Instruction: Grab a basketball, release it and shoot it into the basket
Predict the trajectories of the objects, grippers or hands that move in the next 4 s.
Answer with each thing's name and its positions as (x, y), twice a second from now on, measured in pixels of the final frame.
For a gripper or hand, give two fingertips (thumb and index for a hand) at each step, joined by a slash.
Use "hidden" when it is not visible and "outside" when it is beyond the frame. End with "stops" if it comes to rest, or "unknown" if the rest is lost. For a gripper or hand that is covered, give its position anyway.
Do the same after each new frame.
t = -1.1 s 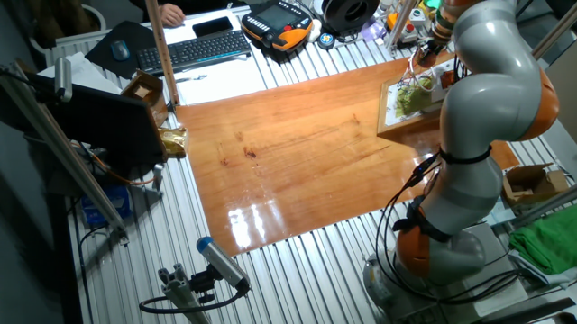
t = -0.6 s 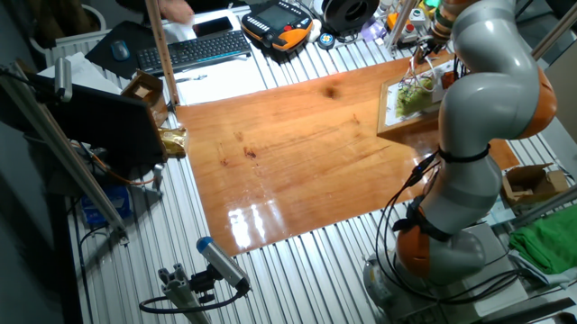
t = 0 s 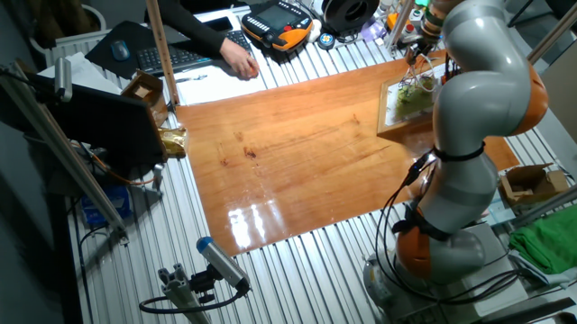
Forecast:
small orange basketball: (252, 69) (241, 72) (240, 71) (248, 80) (270, 101) (291, 122) (296, 131) (289, 130) (285, 129)
human hand: (240, 74)/(250, 76) (228, 76)/(239, 81) (226, 75)/(236, 80) (235, 82)/(247, 87) (254, 100)/(266, 106) (273, 118)/(285, 125) (237, 80)/(250, 86) (209, 43)/(218, 48) (194, 39)/(201, 46)
gripper: (408, 62)/(422, 54) (401, 57)/(409, 53) (389, 56)/(389, 56) (376, 78)/(376, 78) (366, 94)/(366, 94) (364, 98)/(364, 98) stops

